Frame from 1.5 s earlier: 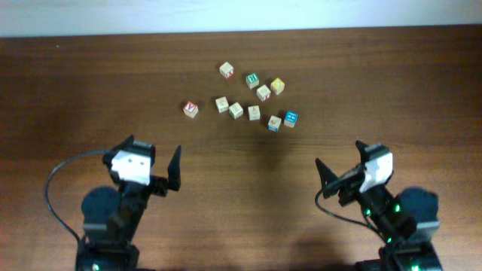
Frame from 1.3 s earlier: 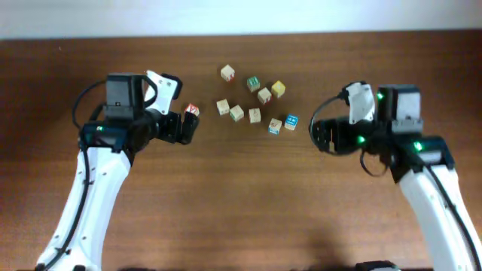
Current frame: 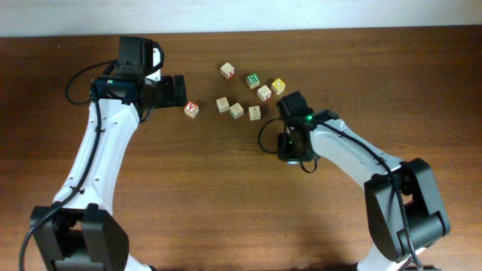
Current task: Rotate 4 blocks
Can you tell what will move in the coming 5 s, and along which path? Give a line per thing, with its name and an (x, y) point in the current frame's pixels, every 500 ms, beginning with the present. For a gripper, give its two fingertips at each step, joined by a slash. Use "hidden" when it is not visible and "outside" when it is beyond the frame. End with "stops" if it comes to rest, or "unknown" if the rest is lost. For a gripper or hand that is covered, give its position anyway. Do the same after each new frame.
blue-faced wooden block: hidden (291, 120) (279, 130) (280, 151) (280, 157) (281, 159) (281, 160) (281, 160) (281, 160) (281, 160) hidden
cream wooden block: (255, 113) (255, 113) (255, 113) (255, 113) (258, 128) (264, 146) (266, 151) (266, 151) (267, 152) (261, 155) hidden
cream wooden block: (236, 111) (236, 111) (236, 111) (236, 111) (236, 111) (236, 111) (242, 129) (249, 153) (251, 155) (247, 156) (238, 156)
robot's right gripper: (287, 151)/(295, 151) (277, 110)/(296, 111) (277, 123)/(284, 123) (273, 151)/(287, 151) (249, 108)/(258, 106) (259, 148)/(273, 148) (234, 109)/(243, 106) (244, 150)/(255, 149) (273, 140)/(282, 140) (260, 154)/(265, 154) (249, 159)/(256, 160)

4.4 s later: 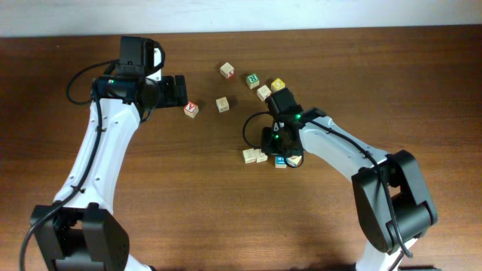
blue-faced wooden block: (281, 160) hidden hidden hidden (281, 160) hidden (266, 160) (253, 160) hidden hidden hidden
cream wooden block: (261, 155) hidden hidden hidden (238, 157) (238, 157) (238, 157) (236, 157) hidden hidden hidden
cream wooden block: (249, 156) (240, 156) (230, 156) (226, 157) stops
robot's right gripper: (267, 149)/(273, 149) (254, 162)/(260, 163) (243, 156)/(248, 156) (236, 164)/(236, 164) (293, 145)/(294, 145) (279, 163)/(280, 163) (285, 155)/(286, 155) (253, 161)/(254, 161) (243, 170)/(243, 170) (255, 153)/(255, 153) (296, 157)/(296, 158)

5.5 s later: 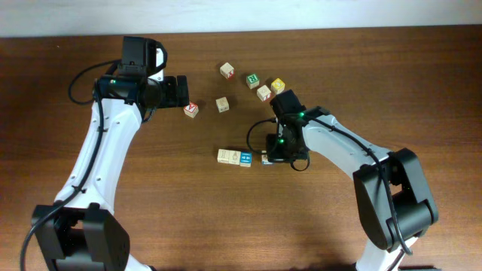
picture block with blue side: (267, 158) (261, 158) (256, 159) (254, 160) stops
robot's left gripper: (147, 95)/(184, 91) (147, 95)/(184, 91) (147, 95)/(184, 91) (147, 95)/(184, 91) (147, 95)/(184, 91) (161, 105)/(184, 101) (195, 141)/(195, 141) (211, 157)/(211, 157) (211, 153)/(211, 153) stops
robot's right gripper: (275, 158)/(275, 158) (270, 154)/(270, 154) (263, 157)/(263, 157) (256, 143)/(256, 143) (252, 149)/(253, 149) (260, 156)/(260, 156) stops

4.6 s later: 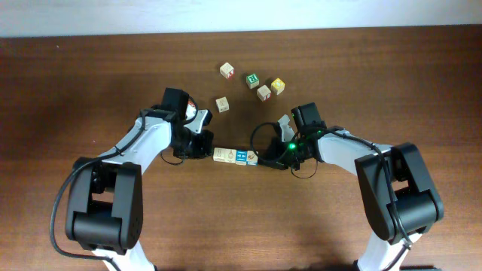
blue-faced wooden block: (241, 157) (240, 158) (237, 156) (227, 152) (220, 148) stops
picture block with blue side: (252, 158) (252, 159) (248, 156) (238, 152) (225, 144) (222, 143) (217, 142) stops
cream wooden block: (230, 156) (229, 156) (226, 155) (217, 153) stops
cream wooden block: (219, 154) (218, 154) (216, 154) (209, 153) (211, 154) (215, 155) stops
robot's left gripper: (214, 153)/(214, 153) (213, 153)/(213, 153) (212, 153)/(212, 153) (206, 153)/(206, 153) (206, 153)/(206, 153) (210, 154)/(210, 154) (206, 151)/(206, 151) (203, 148)/(203, 148) (174, 138)/(174, 138) (121, 145)/(154, 132) (121, 145)/(154, 132)
robot's right gripper: (259, 162)/(259, 162) (258, 160)/(258, 160) (256, 157)/(256, 158) (246, 155)/(246, 155) (226, 147)/(226, 147) (225, 145)/(225, 145) (220, 144)/(220, 144) (219, 141)/(220, 141) (243, 134)/(247, 133) (288, 134)/(322, 123) (298, 131)/(332, 120)

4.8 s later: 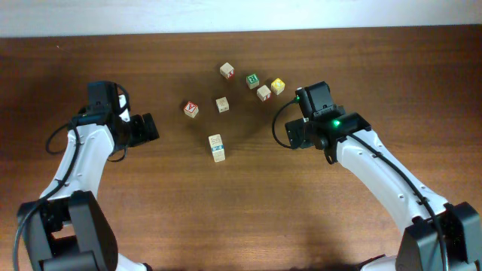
robot's left gripper: (121, 145)/(153, 132) (121, 145)/(153, 132) (120, 144)/(153, 132) (120, 144)/(153, 131) (120, 144)/(153, 131) (99, 121)/(137, 108) (113, 154)/(153, 148) (130, 166)/(172, 171) stops
robot's right gripper: (297, 131)/(332, 120) (303, 109)/(342, 97) (349, 127)/(395, 123) (350, 157)/(394, 155) (339, 164)/(380, 161) stops

